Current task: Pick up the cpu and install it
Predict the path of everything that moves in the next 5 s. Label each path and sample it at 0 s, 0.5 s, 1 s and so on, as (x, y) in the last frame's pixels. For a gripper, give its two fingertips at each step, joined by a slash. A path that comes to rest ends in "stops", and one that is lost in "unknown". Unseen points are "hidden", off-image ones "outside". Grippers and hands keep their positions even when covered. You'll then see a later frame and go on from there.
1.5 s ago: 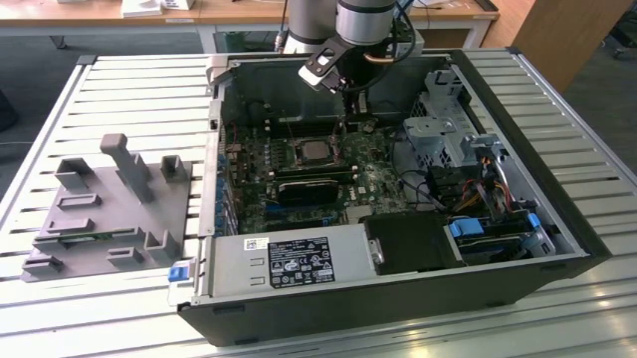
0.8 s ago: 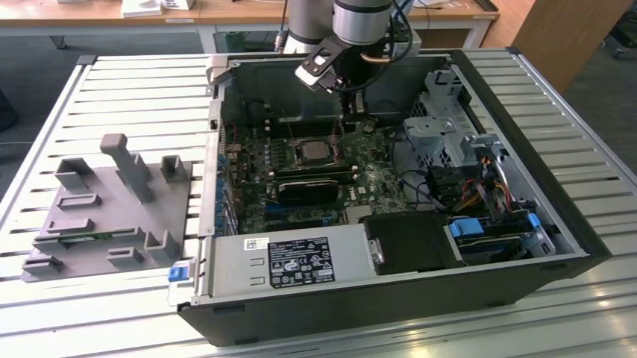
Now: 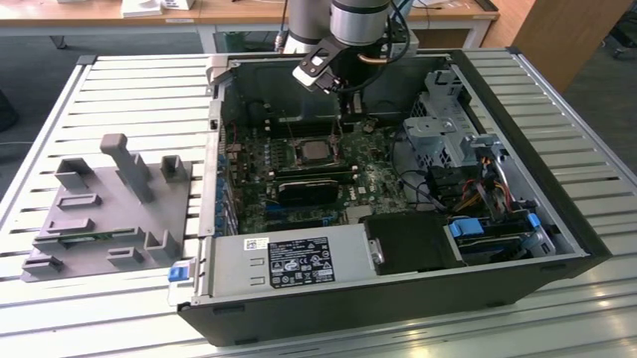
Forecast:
metal CPU socket load plate: (334, 141) (334, 141) (334, 140) (333, 140) (321, 143) (316, 149) stops
gripper: (347, 140)/(347, 140) (346, 140)/(346, 140) (346, 141)/(346, 141) (345, 141)/(345, 141) (344, 142)/(344, 141) (341, 143)/(341, 143) (338, 144)/(338, 144) (331, 145)/(331, 145) (329, 146)/(328, 146) (323, 147)/(323, 146) (320, 147)/(320, 147)

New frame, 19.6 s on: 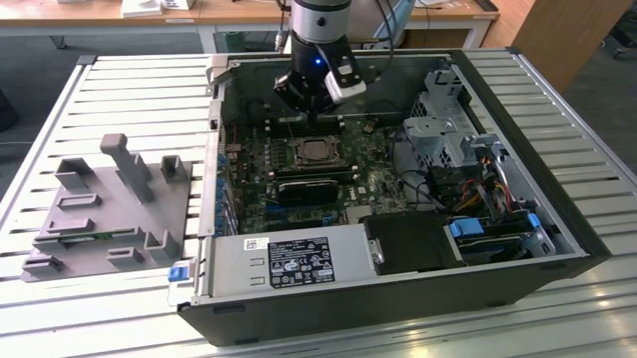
gripper: (312, 136)/(312, 136) (312, 136)/(311, 136) (309, 136)/(309, 136) (304, 136)/(304, 136) (300, 137)/(300, 137) (291, 138)/(291, 138) (283, 138)/(283, 138) (282, 138)/(281, 138) stops

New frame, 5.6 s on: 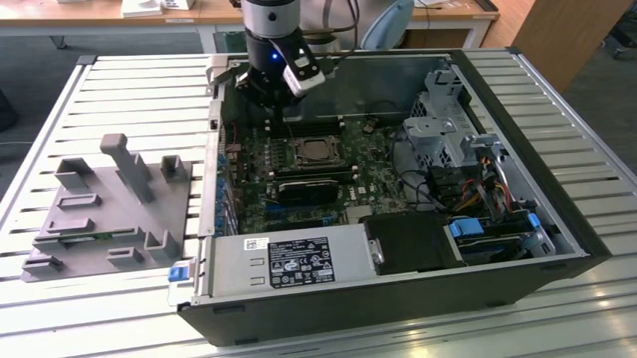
thin metal socket lever: (292, 133) (292, 133) (293, 132) (297, 130) (307, 131) stops
gripper: (280, 131)/(279, 131) (281, 129)/(280, 129) (287, 129)/(287, 129) (296, 128)/(295, 128) (298, 128)/(298, 128) (298, 126)/(298, 126) (300, 129)/(300, 129) (303, 132)/(303, 132) (307, 134)/(307, 134) stops

